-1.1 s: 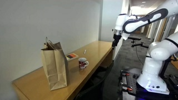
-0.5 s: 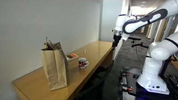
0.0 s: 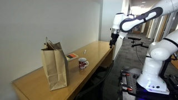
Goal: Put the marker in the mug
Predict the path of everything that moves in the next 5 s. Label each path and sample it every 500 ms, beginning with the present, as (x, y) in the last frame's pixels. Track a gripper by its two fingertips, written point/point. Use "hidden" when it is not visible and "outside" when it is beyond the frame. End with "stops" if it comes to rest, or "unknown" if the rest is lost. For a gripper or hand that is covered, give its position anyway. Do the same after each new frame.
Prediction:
gripper: (113, 45)/(111, 48) (105, 45)/(100, 46) (96, 44)/(91, 44) (94, 44)/(89, 44) (94, 47)/(89, 47) (91, 49)/(86, 48) (89, 51)/(84, 50) (88, 53)/(84, 52) (86, 54)/(84, 53) (85, 54)/(84, 53) (83, 53)/(81, 53)

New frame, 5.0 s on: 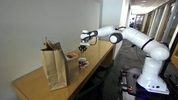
white marker: (82, 51) (80, 52) (81, 54) (87, 57) (89, 57) (87, 56) (86, 56) (84, 57) (83, 58) (83, 60) (83, 61)
gripper: (83, 53)/(81, 53) (81, 53)/(80, 53) (84, 55)/(82, 55) (90, 58)/(89, 58) (95, 58)/(93, 58) (92, 56)/(91, 56) (91, 57)/(89, 56) (88, 56)/(87, 56) (87, 56)/(85, 56) (86, 57)/(83, 56) (85, 53)/(78, 52)

